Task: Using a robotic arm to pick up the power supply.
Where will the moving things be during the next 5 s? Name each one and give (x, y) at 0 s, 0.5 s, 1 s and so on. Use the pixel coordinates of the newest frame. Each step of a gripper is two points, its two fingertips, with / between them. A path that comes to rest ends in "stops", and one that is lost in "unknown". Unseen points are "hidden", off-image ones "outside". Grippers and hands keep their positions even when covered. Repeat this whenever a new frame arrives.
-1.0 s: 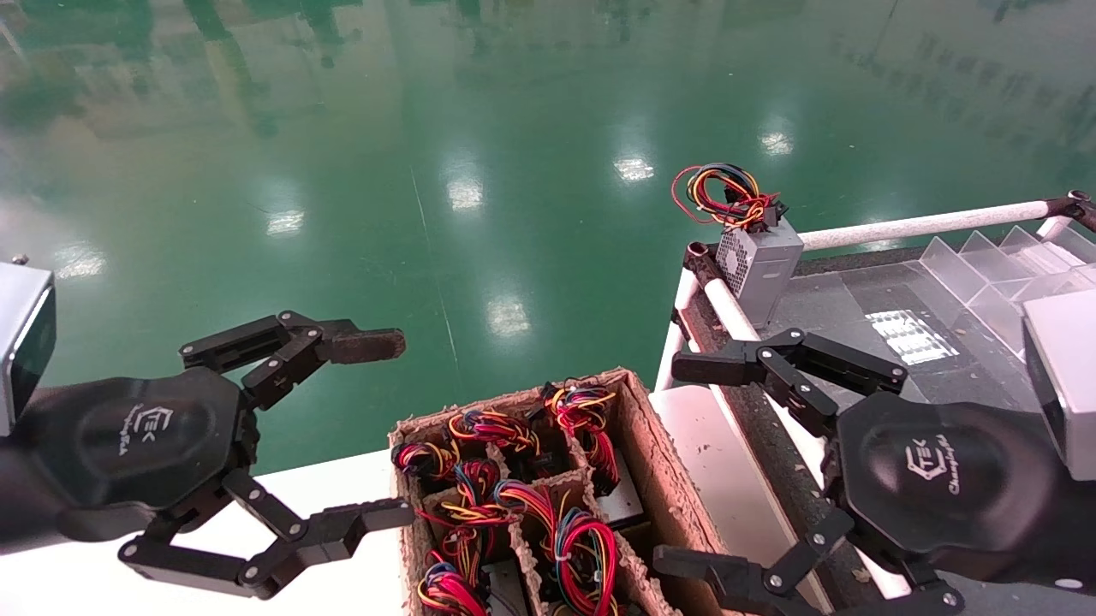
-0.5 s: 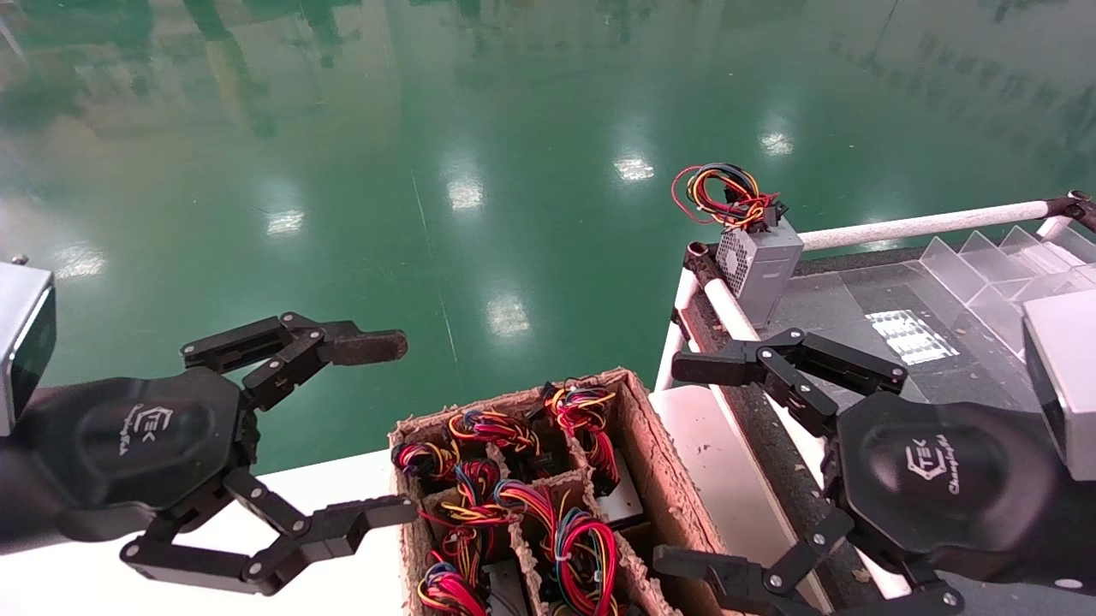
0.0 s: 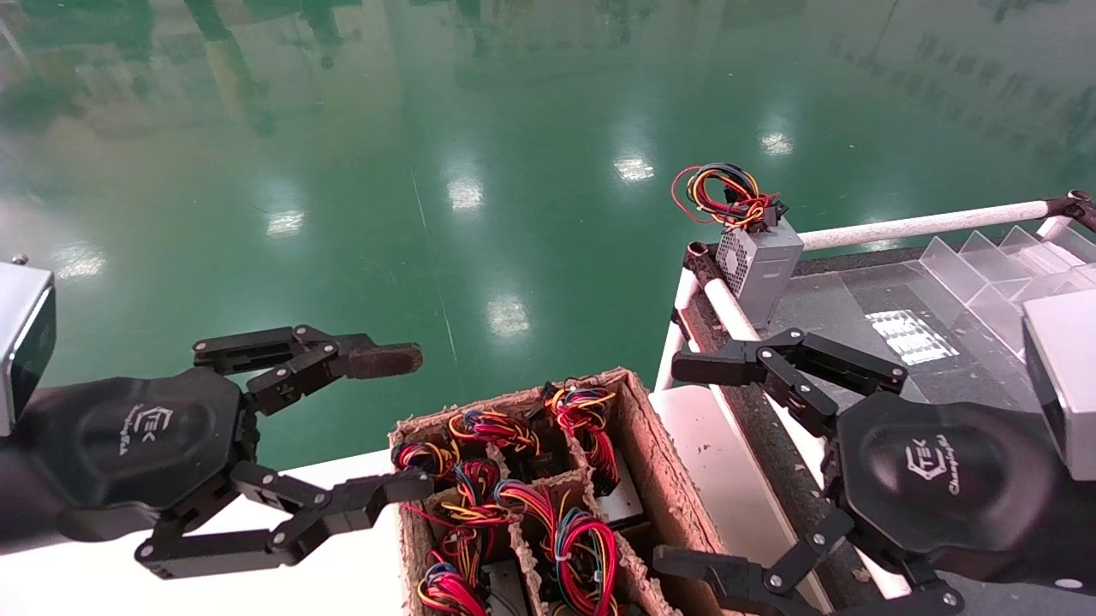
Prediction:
grey power supply with coloured cables: (601, 474) (601, 474) (601, 474) (601, 474) (601, 474) (601, 474) (601, 474) (601, 474) (601, 474) (614, 420) (635, 331)
robot's left gripper: (419, 489)/(417, 349) (436, 448)/(434, 377) (441, 420)/(440, 401) (440, 422)/(439, 399) (435, 453)/(432, 374) (417, 492)/(415, 347) (406, 509)/(406, 338) stops
robot's right gripper: (661, 556)/(671, 402) (661, 556)/(671, 402) (661, 556)/(671, 402) (661, 556)/(671, 402) (661, 513)/(678, 387) (624, 412)/(655, 347) (587, 426)/(612, 366) (587, 434)/(603, 389) (585, 419)/(592, 401) (587, 390)/(590, 384) (613, 290)/(615, 284)

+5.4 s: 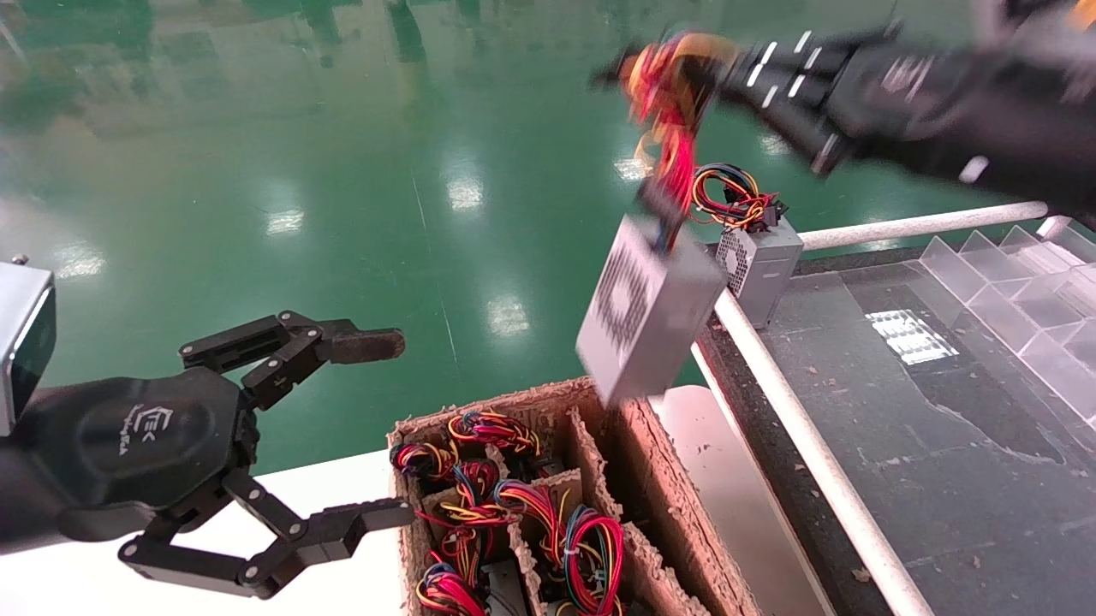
grey power supply with coloured cables: (652, 260) (803, 151) (938, 231) (894, 228) (850, 226) (818, 226) (807, 229) (802, 233) (800, 237) stops
robot's right gripper: (690, 105)/(694, 99) outside (980, 55)/(987, 50) (907, 107)/(912, 102) (867, 105)/(872, 101) (825, 107)/(830, 103) (802, 119)/(806, 115) (797, 124)/(803, 118) (798, 119)/(816, 103) (805, 92)/(850, 60) (785, 113)/(844, 65)

